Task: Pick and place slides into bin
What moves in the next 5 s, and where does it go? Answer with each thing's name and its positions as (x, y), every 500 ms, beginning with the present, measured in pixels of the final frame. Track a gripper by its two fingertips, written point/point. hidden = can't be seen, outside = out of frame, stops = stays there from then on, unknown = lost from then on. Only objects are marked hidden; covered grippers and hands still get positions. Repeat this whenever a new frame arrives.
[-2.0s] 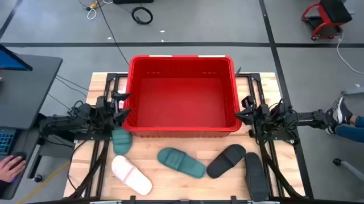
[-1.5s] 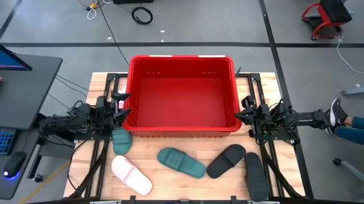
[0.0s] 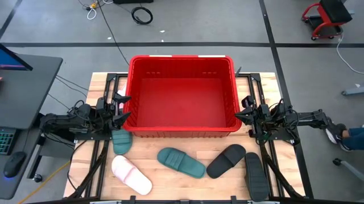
robot's left gripper: (131, 98)/(130, 113) (132, 94)/(134, 107) stops
robot's right gripper: (234, 115)/(234, 114) (234, 115)/(234, 114) (236, 110)/(236, 109) (235, 102)/(235, 101) (214, 113)/(214, 113) (205, 148)/(205, 148) (213, 196)/(213, 196) (225, 183)/(226, 182) (229, 165)/(238, 157) (228, 161)/(237, 152) (228, 160)/(235, 151)

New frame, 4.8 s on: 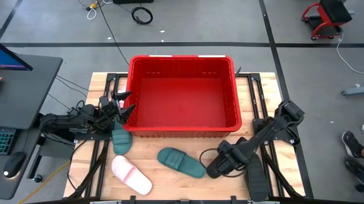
black slide sandal: (226, 161) (226, 160) (227, 160) (225, 160) (214, 159) (201, 126) (203, 91) (210, 85) (214, 91) (216, 97) (215, 100)
robot's left gripper: (132, 92)/(135, 105) (132, 92)/(135, 105) (132, 92)/(135, 105) (132, 92)/(135, 105) (132, 92)/(135, 105) (131, 92)/(133, 104) (131, 89)/(135, 104) (132, 82)/(135, 96) (118, 70)/(120, 84) (123, 71)/(125, 84) (121, 68)/(123, 81)
robot's right gripper: (228, 161)/(235, 152) (232, 158)/(239, 152) (235, 155)/(238, 152) (233, 157)/(234, 157) (220, 155)/(220, 155) (200, 111)/(201, 111) (208, 72)/(208, 72) (211, 76)/(211, 75) (214, 85)/(214, 85) (214, 91)/(214, 90) (215, 95)/(215, 92)

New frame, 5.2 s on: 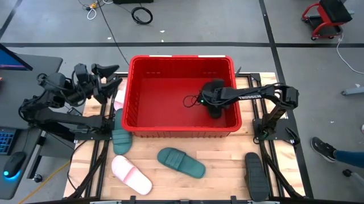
teal slide sandal: (181, 163) (181, 163) (181, 163) (181, 163) (181, 163) (181, 163) (180, 162) (176, 161) (177, 160) (179, 150) (193, 92)
robot's left gripper: (120, 67)/(123, 79) (120, 67)/(123, 79) (122, 69)/(124, 82) (124, 72)/(127, 86) (127, 79)/(129, 91) (130, 86)/(129, 97) (130, 89)/(130, 100) (130, 92)/(128, 103) stops
robot's right gripper: (213, 94)/(214, 89) (208, 86)/(210, 78) (192, 87)/(198, 80) (184, 151)/(187, 145) (184, 176)/(189, 174) (171, 173)/(180, 173) (172, 160)/(181, 161) (168, 159)/(174, 159) (169, 160)/(170, 160) (174, 151)/(174, 151) (188, 93)/(188, 93)

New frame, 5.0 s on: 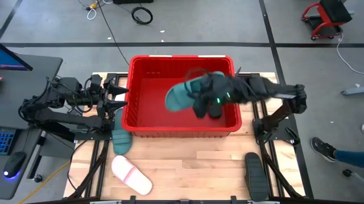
teal slide sandal: (193, 92) (186, 86) (183, 100) (185, 104) stops
robot's left gripper: (130, 91)/(128, 103) (131, 83)/(129, 98) (145, 79)/(146, 94) (144, 76)/(146, 91) (142, 76)/(144, 91) (139, 87)/(138, 103) (136, 119)/(127, 133) (102, 137)/(100, 149) (113, 136)/(115, 150) (120, 130)/(122, 145) (122, 126)/(124, 141)
robot's right gripper: (188, 93)/(188, 93) (183, 88)/(183, 88) (183, 106)/(183, 106) (185, 107)/(184, 106) (183, 106)/(182, 103) (178, 96)/(178, 91) (179, 101)/(181, 95) (186, 99)/(188, 93) (188, 94)/(191, 88) (189, 93)/(191, 88) (191, 94)/(194, 89)

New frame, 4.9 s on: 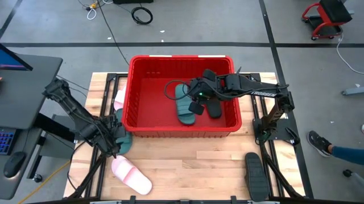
teal slide sandal: (122, 132) (122, 132) (122, 133) (123, 133) (123, 136) (123, 142) (123, 144) (122, 148) (120, 155) (118, 158) (117, 158)
pink slide sandal: (131, 175) (131, 175) (131, 175) (131, 175) (132, 176) (132, 179) (133, 179) (133, 181) stops
robot's left gripper: (121, 127)/(123, 142) (123, 131)/(124, 146) (121, 132)/(118, 147) (122, 131)/(121, 146) (124, 137)/(124, 147) (123, 152)/(121, 158) (121, 142)/(120, 150) (123, 146)/(121, 157) (119, 154)/(117, 162) (118, 161)/(117, 165) (117, 165)/(115, 170)
robot's right gripper: (191, 94)/(194, 89) (192, 95)/(195, 89) (193, 94)/(195, 88) (192, 96)/(195, 90) (193, 97)/(195, 91) (193, 97)/(195, 91) (193, 97)/(195, 91) (193, 97)/(195, 92) (193, 98)/(195, 92) (193, 101)/(195, 95) (192, 102)/(194, 96)

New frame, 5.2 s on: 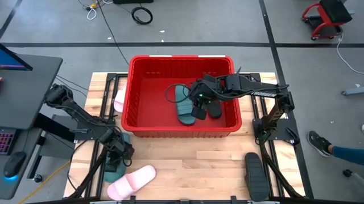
teal slide sandal: (117, 158) (114, 158) (107, 158) (114, 145) (126, 114) (138, 103) (145, 112) (147, 121) (147, 127) (144, 123) (143, 113)
robot's left gripper: (116, 166)/(115, 168) (110, 167)/(110, 167) (97, 171)/(96, 172) (110, 158)/(110, 159) (125, 126)/(125, 127) (134, 107)/(134, 107) (127, 116)/(126, 117) (133, 133)/(132, 133) (138, 128)/(137, 128) (145, 116)/(144, 116) (148, 100)/(147, 101)
robot's right gripper: (193, 102)/(194, 96) (193, 102)/(194, 96) (192, 102)/(194, 97) (192, 98)/(193, 92) (179, 99)/(181, 90) (168, 96)/(168, 75) (164, 104)/(164, 81) (164, 103)/(164, 82) (164, 103)/(164, 85) (165, 108)/(164, 88) (164, 105)/(164, 83)

